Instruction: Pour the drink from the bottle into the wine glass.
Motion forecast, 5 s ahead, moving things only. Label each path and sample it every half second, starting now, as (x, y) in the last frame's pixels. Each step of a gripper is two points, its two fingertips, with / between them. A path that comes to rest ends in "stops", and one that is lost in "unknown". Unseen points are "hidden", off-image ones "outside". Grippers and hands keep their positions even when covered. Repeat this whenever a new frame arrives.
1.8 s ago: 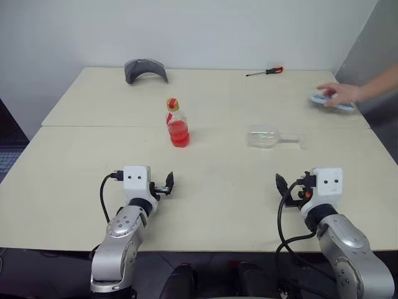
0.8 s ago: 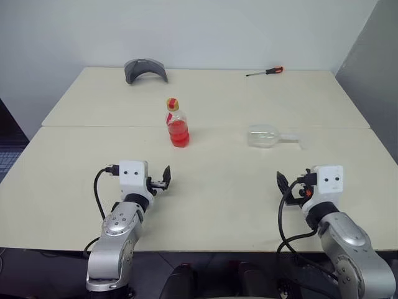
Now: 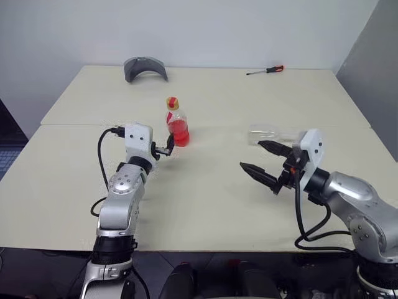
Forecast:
plastic bottle of red drink: (177, 125) (177, 125) (177, 125) (177, 125) (184, 126) (208, 131) (215, 131) (209, 130) (202, 128) (205, 135) (208, 131)
yellow and red bottle cap: (172, 103) (172, 103) (172, 103) (172, 103) (180, 105) (208, 110) (219, 110) (209, 103) (199, 97) (203, 105) (207, 103)
left gripper: (142, 130)/(172, 133) (150, 126)/(179, 130) (159, 119)/(187, 124) (167, 116)/(194, 122) (174, 117)/(198, 122) (202, 121)/(221, 131) (213, 123)/(230, 134) (212, 121)/(227, 132) (211, 119)/(223, 131) (212, 125)/(224, 138) (212, 122)/(226, 133)
right gripper: (239, 163)/(257, 142) (235, 160)/(253, 141) (237, 158)/(256, 141) (239, 158)/(258, 141) (237, 148)/(258, 130) (221, 113)/(243, 95) (210, 109)/(232, 96) (202, 102)/(215, 91) (193, 95)/(197, 86) (201, 103)/(205, 86) (200, 102)/(210, 84)

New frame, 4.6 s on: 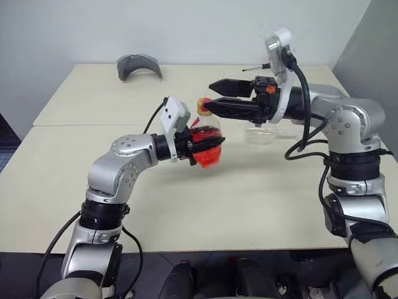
plastic bottle of red drink: (206, 135) (208, 129) (210, 124) (212, 120) (211, 121) (207, 143) (199, 139) (205, 117) stops
yellow and red bottle cap: (205, 107) (208, 101) (210, 96) (212, 94) (210, 95) (205, 113) (194, 110) (201, 88) (204, 84) (205, 86) (205, 89)
left gripper: (213, 126)/(225, 138) (212, 121)/(226, 132) (211, 116)/(227, 126) (211, 113)/(227, 122) (213, 113)/(228, 123) (215, 133)/(227, 146) (204, 128)/(218, 140) (207, 108)/(223, 117) stops
right gripper: (203, 105)/(208, 86) (200, 101)/(210, 83) (196, 97)/(213, 80) (196, 94)/(212, 80) (201, 92)/(208, 83) (189, 112)/(188, 95) (205, 112)/(211, 90) (202, 86)/(223, 71) (195, 88)/(218, 75) (188, 82)/(212, 70) (199, 84)/(221, 67)

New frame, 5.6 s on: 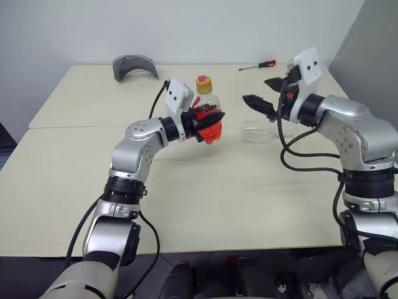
right gripper: (243, 97)/(264, 81) (208, 93)/(229, 79) (195, 89)/(217, 74) (185, 81)/(208, 67) (184, 80)/(207, 64) (198, 86)/(220, 67) (229, 89)/(251, 73) (211, 103)/(229, 87) (198, 94)/(217, 80) (196, 89)/(210, 78) (194, 84)/(204, 77)

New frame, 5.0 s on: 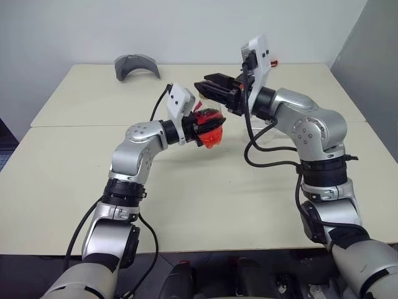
plastic bottle of red drink: (208, 118) (206, 125) (205, 137) (208, 147) (214, 156) (217, 153) (213, 157) (193, 151) (166, 140) (138, 130) (136, 129)
yellow and red bottle cap: (206, 89) (204, 96) (202, 108) (244, 122) (282, 148) (269, 162) (268, 163) hidden hidden hidden (268, 164)
left gripper: (209, 109)/(226, 118) (211, 116)/(226, 127) (214, 130)/(226, 143) (216, 138)/(228, 151) (221, 146)/(234, 158) (223, 143)/(236, 155) (217, 146)/(231, 157) (193, 141)/(209, 149) (160, 132)/(178, 135) (126, 122)/(147, 121) (129, 137)/(159, 138)
right gripper: (194, 84)/(204, 77) (193, 92)/(199, 84) (192, 109)/(193, 98) (234, 121)/(240, 113) (273, 144)/(282, 140) (262, 159)/(274, 157) (252, 156)/(277, 150) (238, 149)/(263, 138) (220, 144)/(241, 129) (201, 139)/(219, 120) (213, 141)/(231, 120)

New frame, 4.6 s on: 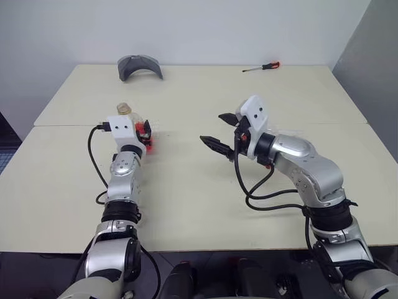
clear wine glass: (272, 135) (272, 135) (272, 135) (272, 135) (272, 135) (268, 134) (245, 127) (222, 120) (203, 122) (199, 128) (203, 128)
left gripper: (120, 121)/(147, 120) (133, 143)/(163, 145) (155, 160)/(184, 169) (206, 159)/(218, 185) (207, 154)/(219, 179) (203, 157)/(216, 181) (178, 172)/(197, 191) (153, 188)/(178, 202) (138, 196)/(166, 207) (142, 194)/(169, 205) (144, 188)/(171, 200)
right gripper: (200, 136)/(218, 116) (218, 143)/(236, 122) (242, 147)/(259, 125) (282, 143)/(292, 119) (280, 141)/(286, 121) (274, 136)/(277, 127) (246, 135)/(251, 128) (219, 134)/(226, 130) (200, 138)/(208, 135) (197, 144)/(207, 139) (197, 149)/(214, 140)

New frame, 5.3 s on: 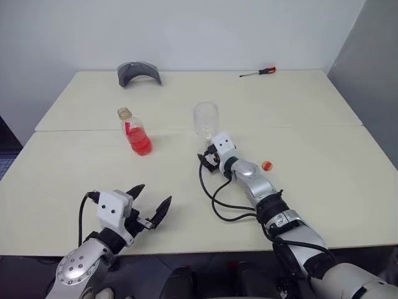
plastic bottle of red drink: (136, 129) (136, 129) (136, 129) (136, 129) (137, 129) (138, 128) (140, 128) (164, 101) (177, 88) (182, 90) (185, 91)
left gripper: (146, 184)/(172, 196) (152, 178)/(178, 189) (127, 145)/(157, 148) (116, 135)/(148, 136) (116, 129)/(147, 129) (121, 124)/(150, 124) (127, 121)/(151, 120) (155, 93)/(176, 99) (171, 80)/(191, 90) (177, 79)/(194, 96) (180, 79)/(190, 101)
right gripper: (198, 154)/(221, 141) (207, 158)/(229, 144) (230, 182)/(244, 155) (224, 178)/(239, 150) (221, 174)/(236, 146) (220, 170)/(237, 143) (220, 166)/(238, 140) (219, 141)/(239, 118) (216, 123)/(237, 102) (210, 109)/(232, 91) (208, 106)/(231, 88)

